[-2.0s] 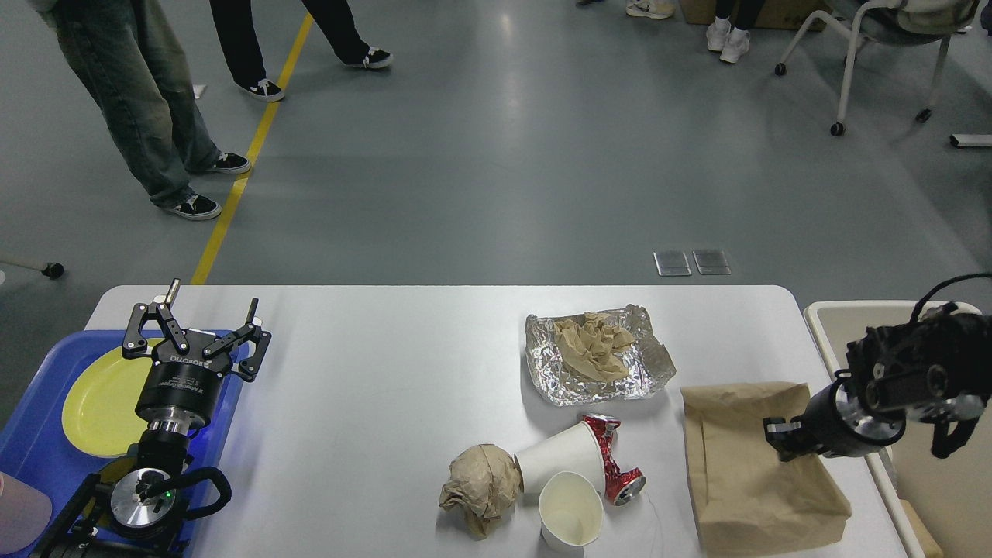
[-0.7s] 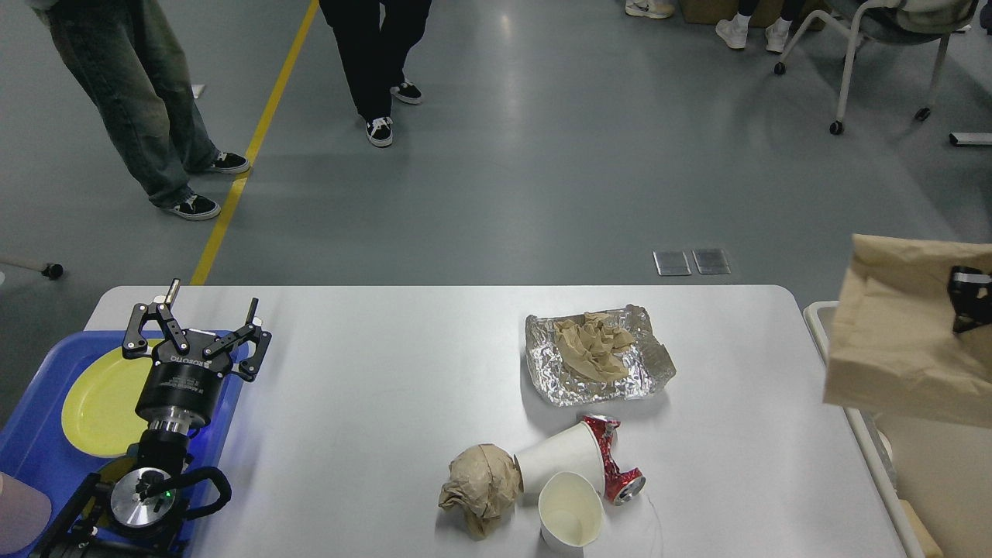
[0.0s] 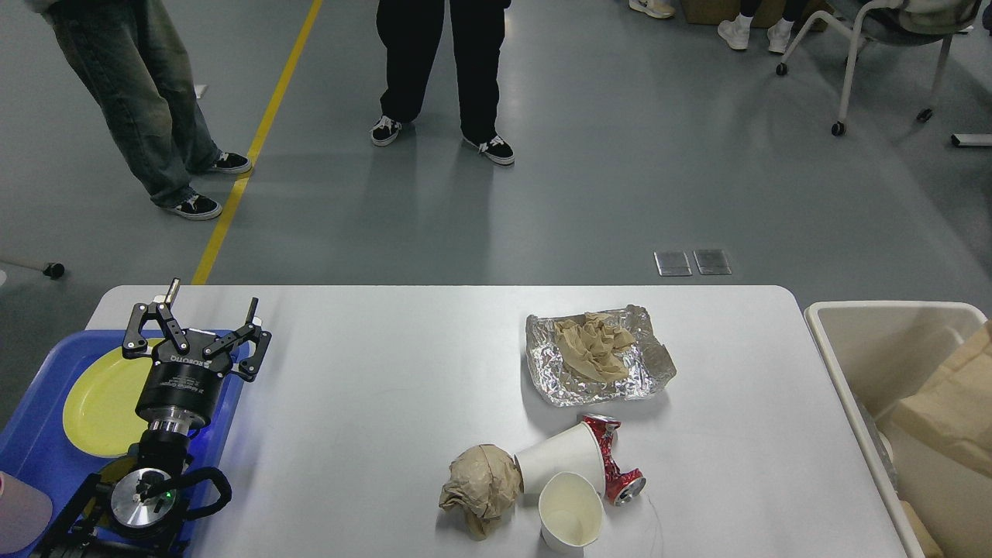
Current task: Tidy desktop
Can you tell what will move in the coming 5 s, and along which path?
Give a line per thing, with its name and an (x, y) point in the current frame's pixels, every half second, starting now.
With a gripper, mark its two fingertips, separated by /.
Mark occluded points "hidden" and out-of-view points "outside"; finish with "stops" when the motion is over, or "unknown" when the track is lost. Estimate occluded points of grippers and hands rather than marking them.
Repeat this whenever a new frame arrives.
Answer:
brown paper bag: (961, 415) (948, 445) (947, 454) (945, 474) (941, 505) stops
robot's right gripper: outside outside (966, 469)/(966, 469) (934, 454)/outside (930, 436)/outside (899, 335)/(970, 365) (780, 259)/(863, 276) (701, 318)/(793, 322) (683, 307)/(770, 310) (621, 309)/(688, 312) (599, 340)/(641, 378)

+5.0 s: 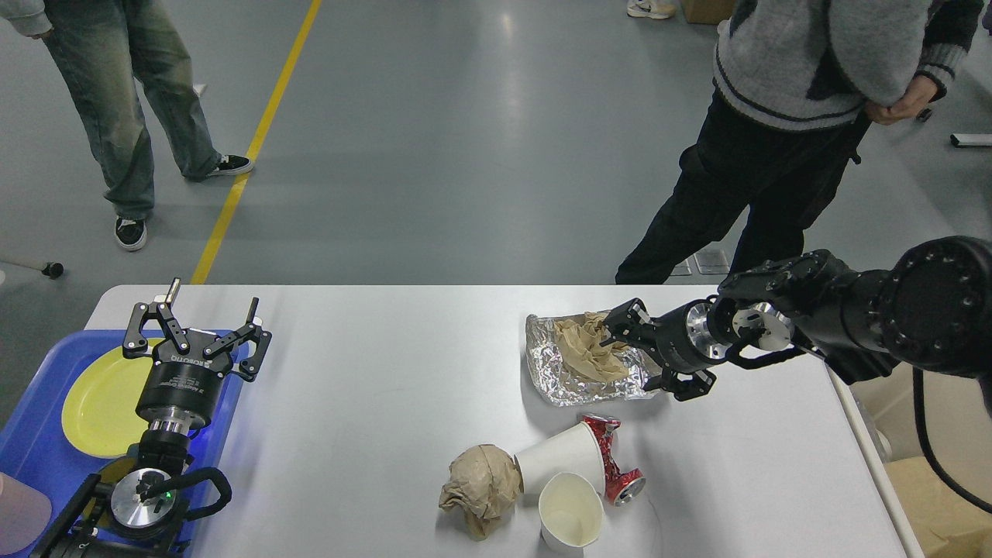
aluminium foil tray: (598, 357) (598, 357) (598, 357) (598, 357) (598, 357) (592, 363) (603, 346) (646, 314) (695, 299) (835, 314) (952, 357)
crumpled brown napkin: (594, 346) (594, 346) (594, 346) (594, 346) (594, 346) (592, 356) (594, 335) (624, 307) (658, 298) (809, 302) (939, 342)
robot's right gripper: (600, 340)/(641, 379) (630, 368)/(656, 413) (644, 367)/(661, 413) (639, 364)/(652, 409) (638, 386)/(641, 401) (638, 392)/(638, 392) (651, 377)/(651, 377) (711, 336)/(711, 336) (749, 316)/(749, 316) (878, 327)/(878, 327) outside

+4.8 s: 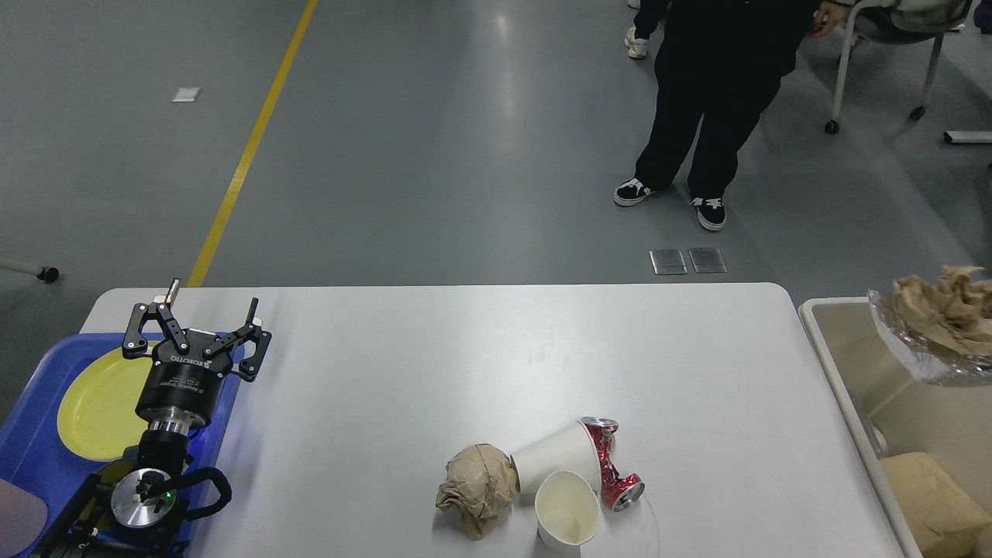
aluminium foil tray: (953, 332) (951, 395) (949, 458) (935, 461) (928, 470) (905, 449) (898, 439) stops
crumpled brown napkin: (945, 310) (928, 390) (911, 470) (902, 494) hidden hidden hidden hidden hidden hidden hidden
robot's right gripper: outside outside outside outside (967, 449)/outside (959, 445)/outside (930, 363)/outside (795, 271)/(881, 289) (682, 323)/(780, 320) (659, 345)/(755, 343) (609, 402)/(696, 399)

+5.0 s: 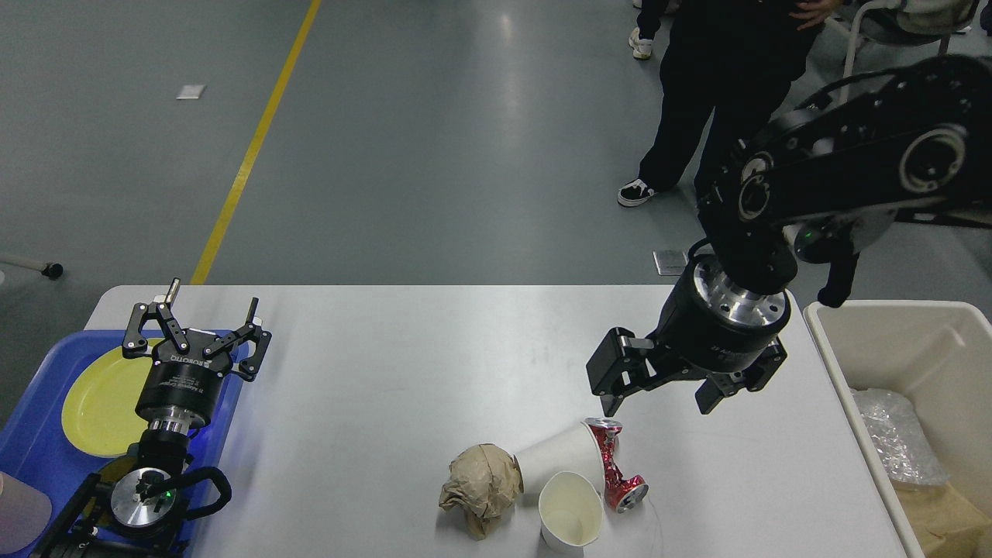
crumpled brown paper ball: (482, 487) (482, 487) (482, 487) (482, 488) (484, 490) (485, 487) (475, 489) (538, 412) (665, 382) (833, 344) (977, 377)
white paper cup: (570, 513) (570, 513) (570, 513) (567, 527) (566, 532) stops
robot's right gripper: (608, 404)/(694, 401) (516, 425)/(590, 421) (461, 456)/(526, 462) (442, 474)/(506, 490) (451, 468)/(511, 488) (483, 486)/(491, 489) (479, 500)/(479, 500) (527, 436)/(527, 436) (684, 375)/(684, 375) (804, 349)/(804, 349) (984, 370)/(984, 370)

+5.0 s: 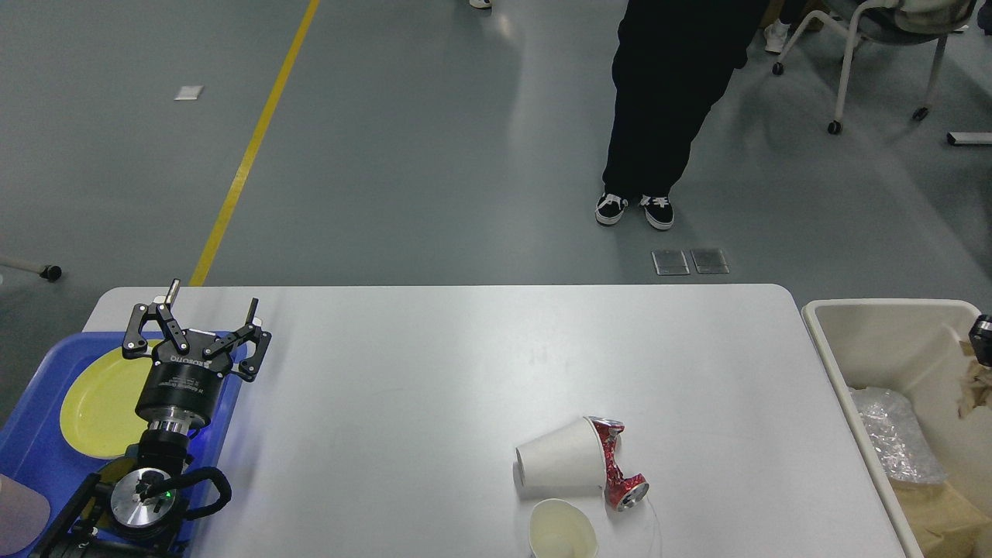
crumpled brown paper ball: (981, 378) (990, 460) (961, 477) (946, 487) (928, 500) stops
robot's right gripper: (987, 372)/(987, 372) outside (986, 495)/(986, 495) (942, 467)/outside (944, 462)/outside (936, 397)/outside (846, 304)/(929, 322) (742, 300)/(836, 294) (712, 345)/(807, 340) (640, 402)/(725, 393) (574, 502)/(648, 493)

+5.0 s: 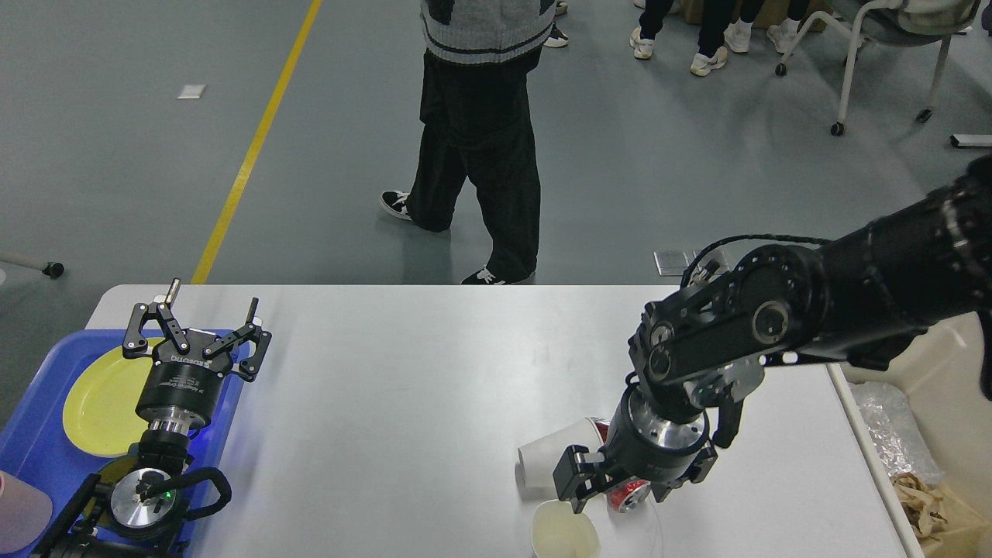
white paper cup: (564, 535) (564, 535) (564, 535) (569, 535) (582, 513) (683, 366) (778, 347) (879, 344) (951, 386) (963, 465) (950, 480)
robot's right gripper: (575, 501)/(649, 492) (555, 527)/(621, 515) (568, 535)/(596, 531) (585, 547)/(585, 547) (597, 527)/(597, 527) (683, 396)/(683, 396) (737, 361)/(737, 361) (874, 330)/(874, 330) (974, 397)/(974, 397) outside (975, 487)/(990, 497)

